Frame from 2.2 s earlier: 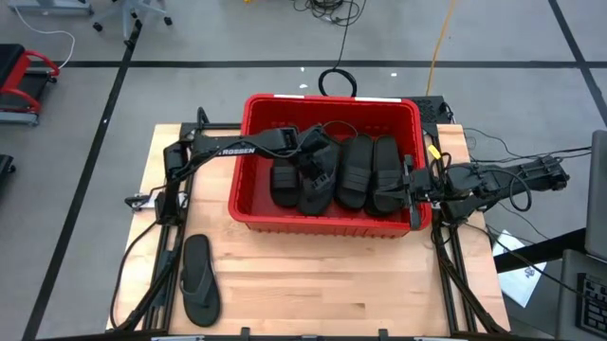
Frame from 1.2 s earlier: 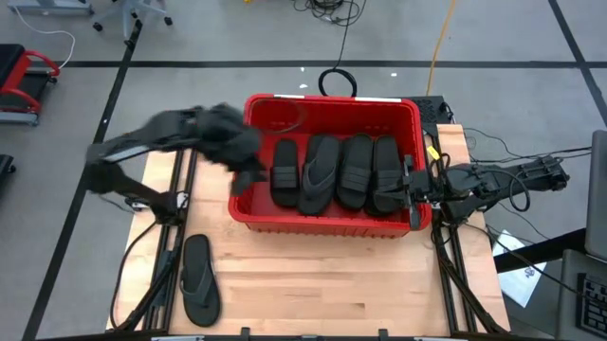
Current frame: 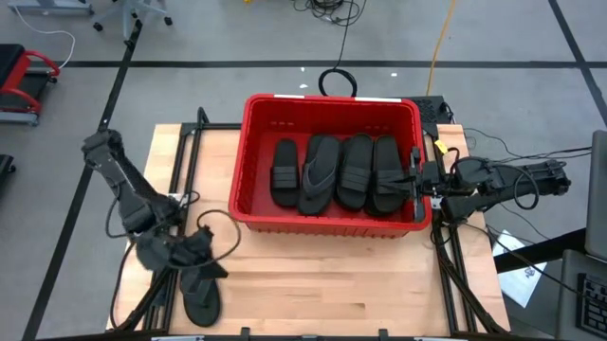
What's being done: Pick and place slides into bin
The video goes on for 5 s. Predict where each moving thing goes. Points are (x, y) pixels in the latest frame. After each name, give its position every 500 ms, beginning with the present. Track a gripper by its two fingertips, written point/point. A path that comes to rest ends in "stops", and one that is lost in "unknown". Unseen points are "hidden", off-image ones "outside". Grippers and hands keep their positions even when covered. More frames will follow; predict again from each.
black flip-flop with grey straps: (200, 280) (200, 280) (200, 280) (200, 280) (207, 284) (225, 277) (242, 209) (259, 141) (281, 160) (287, 172) (286, 174)
robot's left gripper: (227, 278)/(227, 278) (197, 299)/(199, 301) (192, 286)/(202, 293) (200, 283)/(209, 288) (206, 285)/(210, 287) (216, 314)/(216, 314) (220, 275)/(220, 275) (258, 143)/(258, 144) (281, 173)/(281, 173) (292, 179)/(292, 179) (295, 174)/(295, 174)

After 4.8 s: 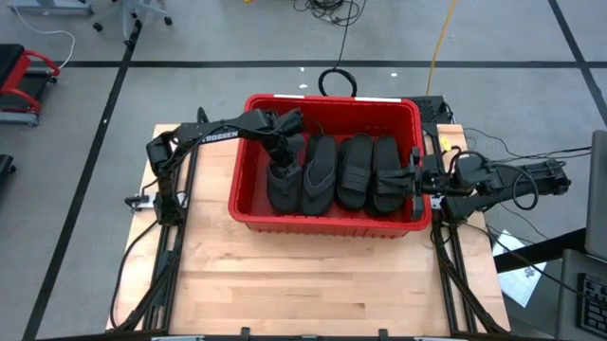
robot's left gripper: (293, 174)/(293, 174) (300, 176)/(300, 176) (292, 178)/(292, 178) (291, 177)/(295, 182) (287, 163)/(290, 171) (279, 194)/(279, 194) (255, 186)/(255, 186) (232, 178)/(232, 178) (226, 174)/(226, 174) stops
robot's right gripper: (380, 178)/(380, 178) (380, 179)/(380, 179) (379, 184)/(379, 184) (379, 184)/(379, 184) (381, 184)/(381, 184) (386, 188)/(386, 188) (397, 181)/(397, 181) (397, 177)/(397, 177) (396, 180)/(396, 180) (383, 189)/(383, 189) (384, 190)/(384, 190)

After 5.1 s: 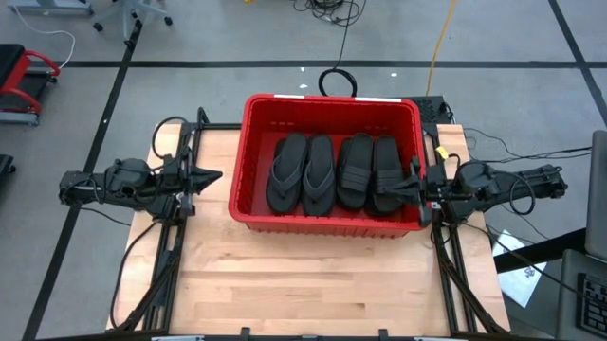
robot's right gripper: (384, 190)/(384, 190) (385, 197)/(385, 197) (385, 197)/(385, 197) (385, 196)/(385, 196) (377, 204)/(377, 204) (372, 216)/(372, 216) (372, 205)/(372, 205) (373, 204)/(373, 204) (379, 198)/(379, 198) stops

